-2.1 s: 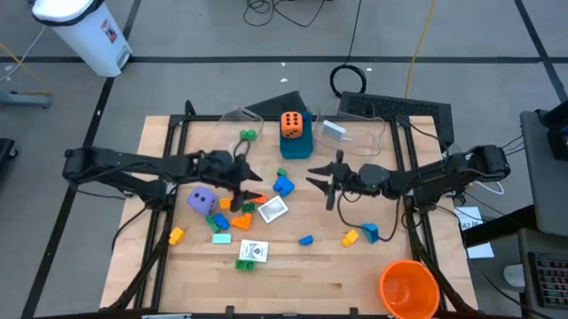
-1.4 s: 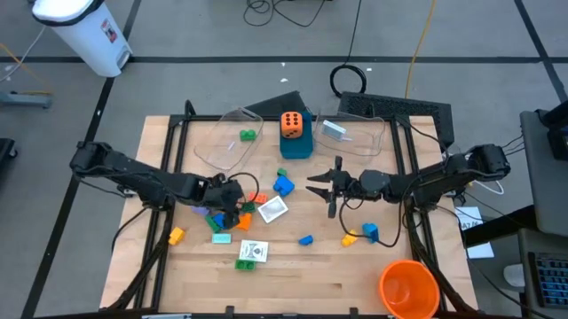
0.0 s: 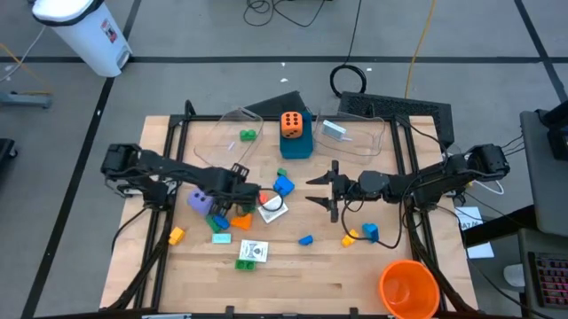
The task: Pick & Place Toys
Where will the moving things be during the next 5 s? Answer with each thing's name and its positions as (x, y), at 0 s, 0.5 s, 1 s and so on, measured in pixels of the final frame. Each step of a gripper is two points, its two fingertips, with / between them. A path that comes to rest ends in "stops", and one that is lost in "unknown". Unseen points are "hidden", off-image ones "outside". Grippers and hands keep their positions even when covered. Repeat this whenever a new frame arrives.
red toy block: hidden hidden hidden hidden hidden (252, 196) hidden (239, 119) (239, 120) (240, 124) (240, 126)
robot's left gripper: (237, 182)/(229, 195) (239, 181)/(231, 193) (241, 182)/(232, 194) (236, 186)/(231, 193) (243, 186)/(239, 191) (248, 178)/(246, 183) (241, 157)/(239, 162) (232, 127)/(232, 133) (235, 119)/(235, 124) stops

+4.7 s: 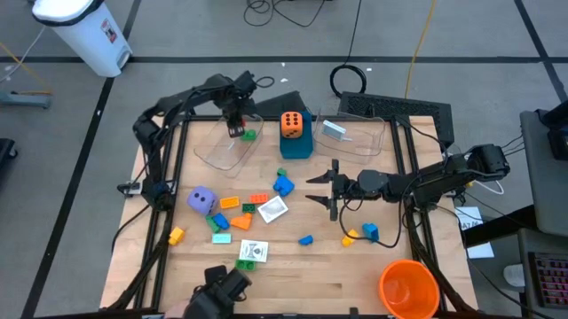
robot's left gripper: (234, 123)/(235, 127) (235, 122)/(236, 126) (235, 122)/(237, 127) (236, 122)/(237, 127) (234, 120)/(237, 129) (241, 107)/(242, 116) (282, 107)/(283, 114) (298, 149)/(297, 157) (307, 173)/(304, 181) (306, 169)/(305, 178) (276, 164)/(276, 173)
robot's right gripper: (305, 195)/(306, 182) (305, 195)/(306, 182) (305, 195)/(306, 182) (305, 195)/(306, 182) (305, 195)/(306, 182) (305, 194)/(306, 181) (307, 195)/(308, 182) (308, 185)/(310, 171) (308, 173)/(311, 160) (310, 177)/(312, 164) (311, 180)/(314, 168)

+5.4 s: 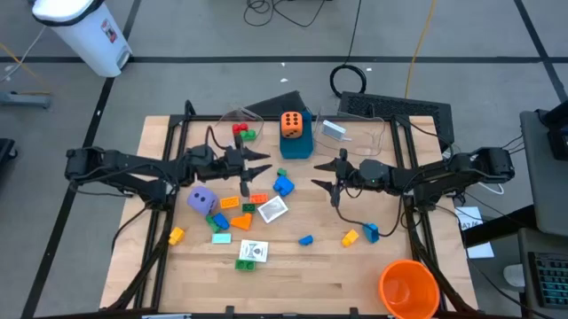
robot's left gripper: (271, 156)/(272, 165) (271, 157)/(272, 166) (271, 155)/(272, 165) (271, 153)/(273, 170) (271, 154)/(273, 171) (272, 167)/(273, 184) stops
robot's right gripper: (311, 180)/(314, 168) (311, 177)/(314, 165) (311, 178)/(313, 165) (311, 178)/(313, 165) (311, 178)/(313, 166) (310, 177)/(313, 165) (310, 178)/(313, 165) (310, 186)/(311, 173) (309, 195)/(309, 182) (310, 210)/(309, 196) (326, 223)/(321, 210)

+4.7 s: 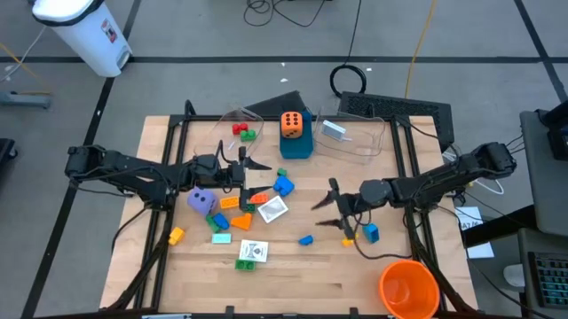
robot's left gripper: (272, 169)/(273, 187) (272, 169)/(273, 187) (272, 169)/(273, 186) (272, 169)/(273, 186) (272, 185)/(268, 203) stops
robot's right gripper: (316, 224)/(312, 210) (327, 220)/(324, 207) (328, 217)/(326, 204) (328, 219)/(327, 206) (329, 219)/(329, 206) (333, 223)/(333, 210) (336, 225)/(336, 212) (340, 227)/(340, 215) (344, 226)/(344, 214) (350, 228)/(351, 216) (360, 234)/(363, 222)

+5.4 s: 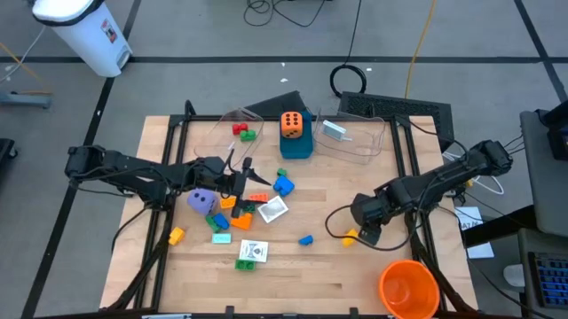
light blue rounded toy block: hidden hidden hidden hidden hidden hidden (362, 218) (328, 191) (309, 183) (302, 178) (300, 176)
robot's left gripper: (272, 185)/(268, 203) (272, 184)/(268, 201) (272, 184)/(268, 201) (272, 184)/(268, 201) (272, 184)/(268, 201) (272, 184)/(268, 201) (273, 182)/(269, 200) (273, 173)/(272, 191) (273, 171)/(273, 189) (280, 168)/(281, 187) (295, 165)/(297, 183)
robot's right gripper: (369, 232)/(374, 221) (369, 231)/(376, 221) (374, 236)/(381, 227) (372, 236)/(380, 228) (374, 233)/(380, 226) (374, 231)/(378, 224) (365, 223)/(367, 217) (329, 196)/(328, 188) (309, 188)/(308, 179) (298, 183)/(298, 174) (299, 181)/(299, 172)

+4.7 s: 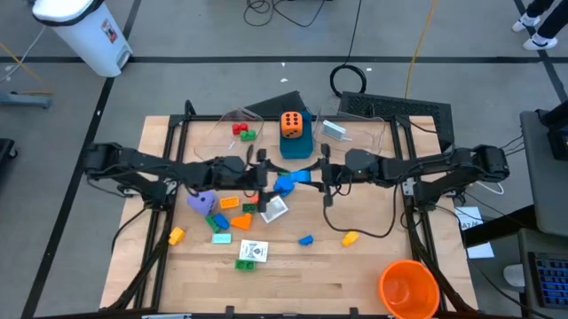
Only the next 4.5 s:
light blue rounded toy block: (300, 176) (300, 176) (300, 176) (300, 177) (295, 171) (280, 154) hidden hidden (232, 135) (231, 135)
robot's left gripper: (290, 172)/(291, 190) (295, 166)/(297, 183) (296, 170)/(296, 179) (296, 173)/(297, 181) (294, 172)/(294, 180) (276, 150)/(278, 158) (249, 127)/(252, 133) (234, 130)/(238, 135) (230, 132)/(233, 137) (229, 133)/(232, 138)

